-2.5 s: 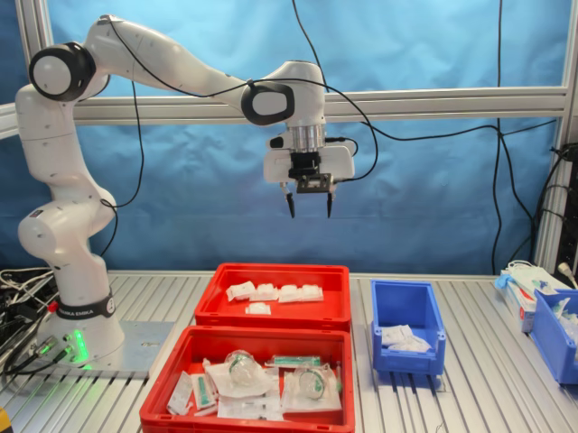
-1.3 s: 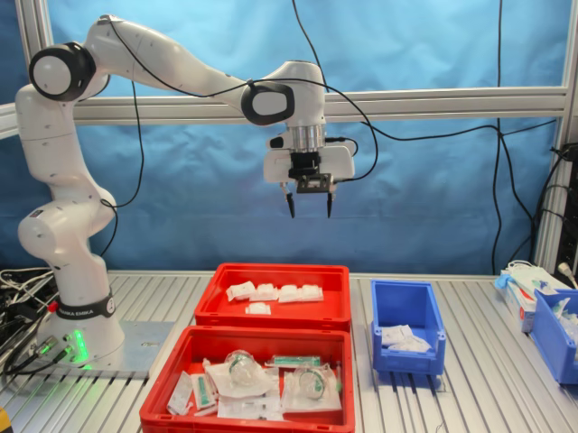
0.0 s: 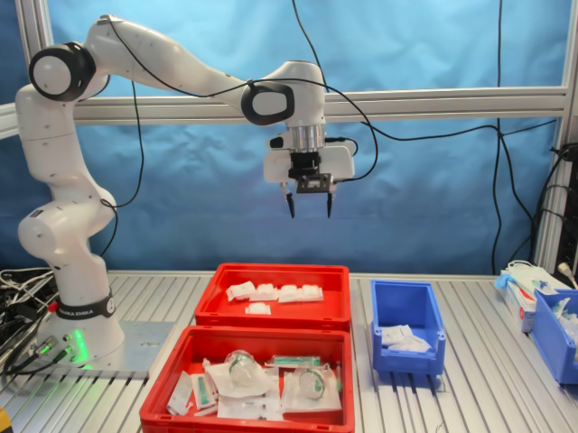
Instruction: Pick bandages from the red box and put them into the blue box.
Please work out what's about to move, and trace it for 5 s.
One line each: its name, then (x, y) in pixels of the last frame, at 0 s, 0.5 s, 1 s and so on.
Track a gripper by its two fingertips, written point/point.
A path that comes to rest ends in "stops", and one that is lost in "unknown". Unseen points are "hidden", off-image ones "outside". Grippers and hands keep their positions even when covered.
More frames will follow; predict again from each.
gripper: (295, 212)/(328, 212) (295, 212)/(328, 212) (295, 212)/(328, 212) (294, 213)/(328, 212) (287, 218)/(320, 219) (281, 229)/(313, 231) (271, 253)/(301, 255) (256, 274)/(286, 275) (245, 281)/(274, 282) (236, 282)/(265, 283) (233, 280)/(261, 280)

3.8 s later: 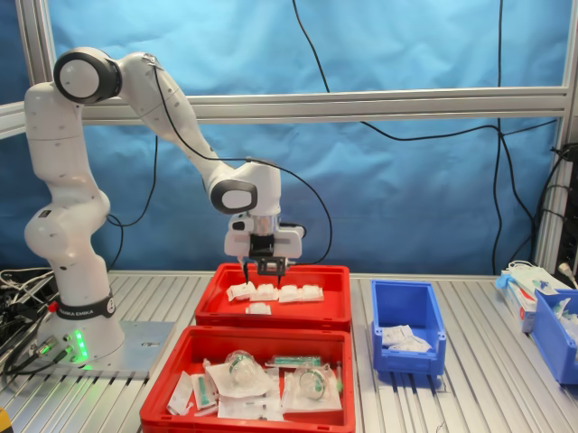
gripper: (249, 279)/(279, 280) (238, 283)/(267, 284) (233, 280)/(262, 281) (233, 281)/(261, 281) (230, 284)/(258, 283) (229, 286)/(255, 285) (227, 286)/(254, 285) (226, 289)/(252, 289) (227, 290)/(254, 290) (234, 289)/(251, 289) (241, 290)/(248, 290)

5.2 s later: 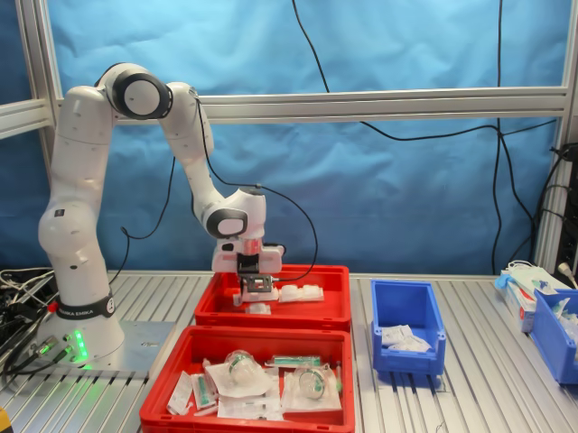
white wrapped bandage: (244, 295) (259, 281) (274, 268) (296, 246) (318, 222) (343, 217) (381, 235) (396, 241) (405, 246) (412, 249) (414, 252)
gripper: (244, 292)/(248, 292) (250, 292)/(254, 292) (260, 276)/(264, 277) (295, 242)/(299, 242) (312, 221)/(316, 220) (337, 211)/(341, 210) (378, 229)/(382, 228) (400, 245)/(405, 244) (404, 243)/(410, 242) stops

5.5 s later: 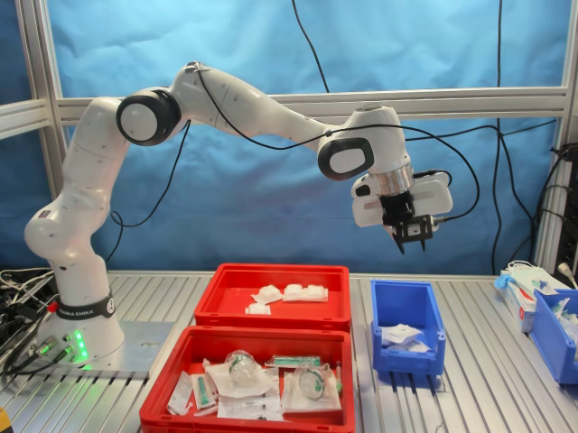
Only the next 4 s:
gripper: (403, 246)/(418, 244) (396, 247)/(425, 243) (396, 247)/(425, 243) (386, 242)/(423, 236) (363, 240)/(399, 233) (323, 243)/(358, 241) (303, 229)/(337, 228) (295, 236)/(330, 237) (294, 238)/(328, 239)

